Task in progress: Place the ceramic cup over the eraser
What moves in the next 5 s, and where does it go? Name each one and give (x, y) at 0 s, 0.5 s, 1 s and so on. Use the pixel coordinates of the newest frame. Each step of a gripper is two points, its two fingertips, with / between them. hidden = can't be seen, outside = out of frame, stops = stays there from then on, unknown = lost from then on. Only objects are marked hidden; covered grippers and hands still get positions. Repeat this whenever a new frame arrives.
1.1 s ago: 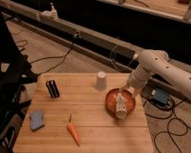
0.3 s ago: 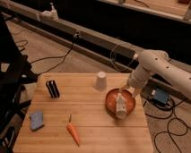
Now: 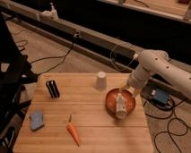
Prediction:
robot's right gripper: (122, 92)/(136, 97) (122, 92)/(136, 97) (122, 91)/(136, 96) (117, 79)/(131, 83) (104, 70)/(118, 73) (103, 69)/(116, 72) (98, 69)/(111, 73) (99, 72)/(111, 75) (98, 75)/(109, 77) (96, 79)/(107, 81) (100, 78)/(101, 79)

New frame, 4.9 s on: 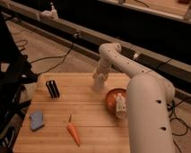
white ceramic cup: (99, 82) (97, 78) (90, 71) (82, 66) (76, 66) (66, 66) (54, 69) (50, 72) (50, 73) (50, 75) (50, 77)
robot's right gripper: (100, 79)/(102, 80) (99, 75)/(100, 75) (94, 68)/(95, 68) (83, 61)/(84, 61) (83, 61)/(84, 61) (69, 61)/(70, 61) (56, 64)/(57, 64) (51, 68)/(52, 67) (52, 67)/(53, 67) (52, 69)/(53, 69) (51, 72)/(53, 71)

